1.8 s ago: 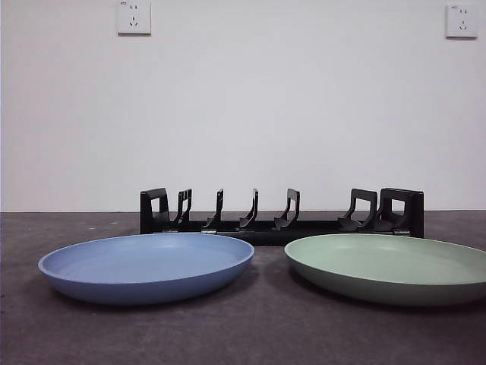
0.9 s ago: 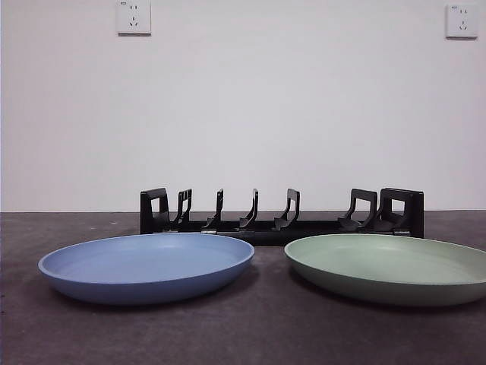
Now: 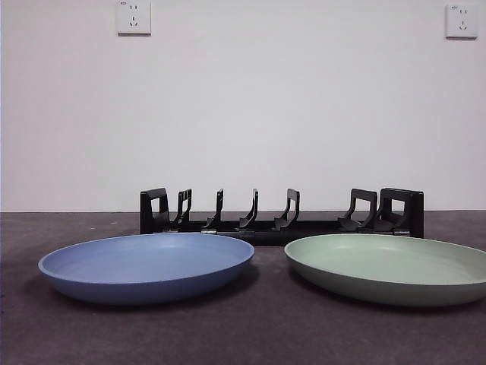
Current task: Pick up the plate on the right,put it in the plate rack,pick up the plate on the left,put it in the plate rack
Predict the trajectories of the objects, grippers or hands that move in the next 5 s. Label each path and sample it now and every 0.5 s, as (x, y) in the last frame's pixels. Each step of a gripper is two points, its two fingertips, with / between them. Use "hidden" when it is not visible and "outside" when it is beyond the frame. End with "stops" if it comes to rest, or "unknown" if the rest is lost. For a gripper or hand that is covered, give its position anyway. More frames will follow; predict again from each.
green plate: (393, 269) (393, 269) (393, 269) (393, 269) (393, 269) (390, 269) (388, 258) (380, 173) (359, 95) (341, 70) (334, 65)
left gripper: outside outside outside outside outside outside outside outside outside (232, 91)/(256, 32) (236, 87)/(250, 54)
right gripper: outside outside (464, 81)/(484, 94) (438, 186)/(484, 200) (430, 236)/(484, 252) (444, 259)/(472, 268) (454, 248)/(464, 253) (450, 162)/(459, 167) (432, 89)/(441, 95) (416, 70)/(424, 77) (411, 70)/(416, 81)

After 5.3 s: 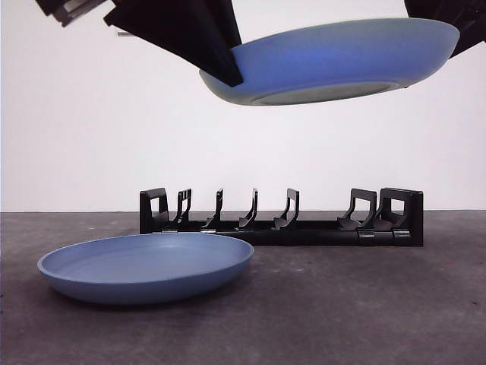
green plate: (330, 62) (324, 59) (302, 57) (261, 65) (203, 76) (209, 143) (202, 167) (205, 171) (212, 175) stops
left gripper: (238, 84)/(245, 65) (241, 86)/(244, 69) (263, 70)/(262, 56) (251, 55)/(249, 45) (210, 48)/(210, 42) (217, 118)/(218, 112) (213, 144)/(214, 139) (208, 152)/(215, 146) (201, 156)/(217, 150) (188, 105)/(204, 97) outside
right gripper: (406, 70)/(408, 87) (394, 41)/(399, 82) outside outside (409, 19)/(461, 65) (382, 75)/(435, 120) (371, 84)/(425, 125) (372, 86)/(427, 125) (371, 87)/(425, 124) (357, 82)/(409, 118) (304, 102)/(352, 138)

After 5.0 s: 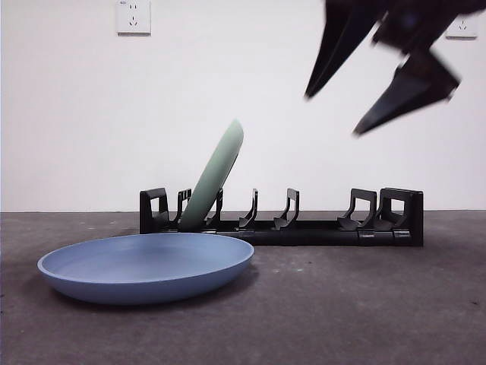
blue plate: (146, 268) (146, 268) (142, 268) (162, 222) (216, 130) (252, 79) (261, 66) (331, 33) (298, 62) (287, 118) (280, 163)
left gripper: outside outside outside outside outside (187, 92)/(196, 55) (198, 86)/(202, 61) (312, 7)/(311, 1) (317, 27)/(317, 21) (309, 98)/(310, 92) (301, 149)/(302, 144)
right gripper: (307, 97)/(355, 134) (245, 206)/(296, 234) (228, 249)/(259, 263) (255, 217)/(265, 219) (301, 129)/(310, 133) (339, 83)/(347, 89) (332, 54)/(346, 94) outside outside outside outside

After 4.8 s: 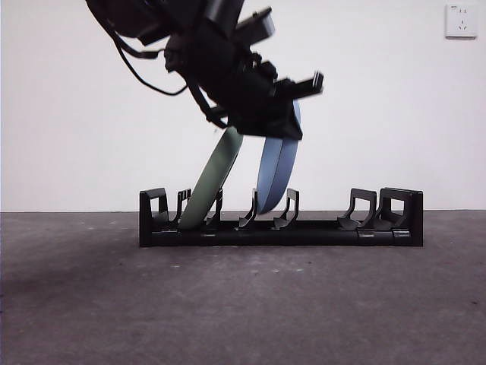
blue plate: (279, 156) (282, 174) (289, 177) stops
left gripper: (301, 138)/(301, 133) (301, 166)/(303, 161) (295, 153)/(317, 153) (278, 78)/(300, 72) outside outside outside outside outside outside outside

